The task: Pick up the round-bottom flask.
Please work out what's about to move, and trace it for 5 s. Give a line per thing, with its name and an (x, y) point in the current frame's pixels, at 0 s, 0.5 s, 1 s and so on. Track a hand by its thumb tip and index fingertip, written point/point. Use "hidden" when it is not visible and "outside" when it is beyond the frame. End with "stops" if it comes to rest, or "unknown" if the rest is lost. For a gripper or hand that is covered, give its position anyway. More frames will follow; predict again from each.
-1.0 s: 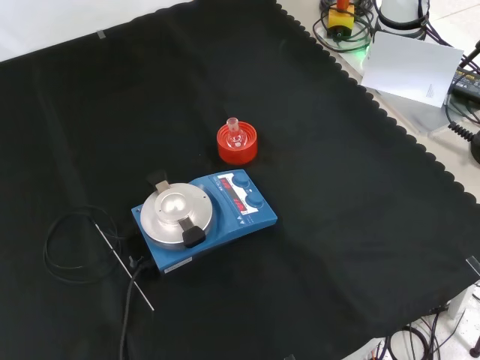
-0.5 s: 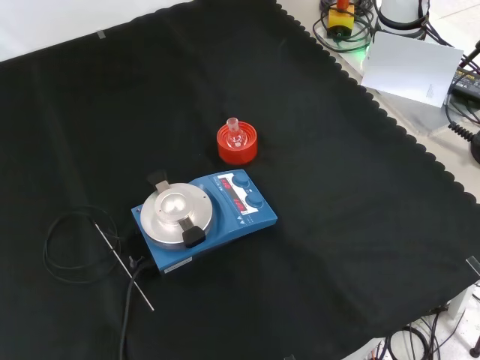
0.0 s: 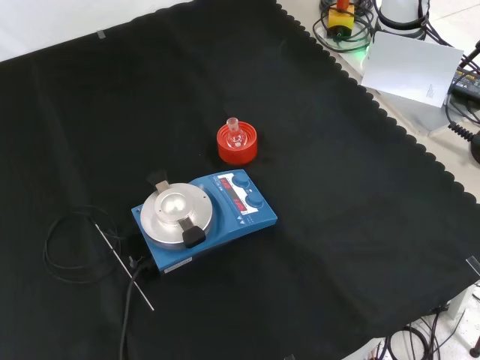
white five-fingered robot hand: outside outside (254, 29)/(213, 21) (257, 64)/(217, 59) (257, 94)/(218, 94) (254, 110)/(215, 111) (248, 121)/(212, 123) (245, 125)/(212, 127) (245, 128)/(214, 131) stops

